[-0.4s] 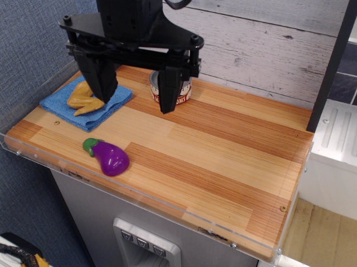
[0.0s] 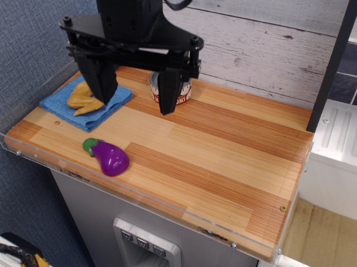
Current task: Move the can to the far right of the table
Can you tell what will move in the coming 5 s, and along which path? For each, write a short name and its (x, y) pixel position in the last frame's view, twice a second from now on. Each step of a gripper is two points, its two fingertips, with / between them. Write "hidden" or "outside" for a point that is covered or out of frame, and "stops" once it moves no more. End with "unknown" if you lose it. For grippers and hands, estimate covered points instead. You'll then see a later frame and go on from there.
sliced mushrooms can: (171, 85) (171, 85) (171, 85) (171, 85) (171, 85) (171, 85) (171, 85) (186, 101) (202, 116) (216, 134) (228, 152)
black robot gripper: (107, 103)/(167, 114) (103, 91)/(154, 92) (99, 79)/(142, 71) (108, 69)/(142, 57) (119, 65)/(152, 51) (127, 71)/(156, 60) (126, 76)/(156, 68) (150, 90)/(183, 84) (174, 105)/(210, 99) (189, 116)/(227, 113) (197, 125)/(238, 124)

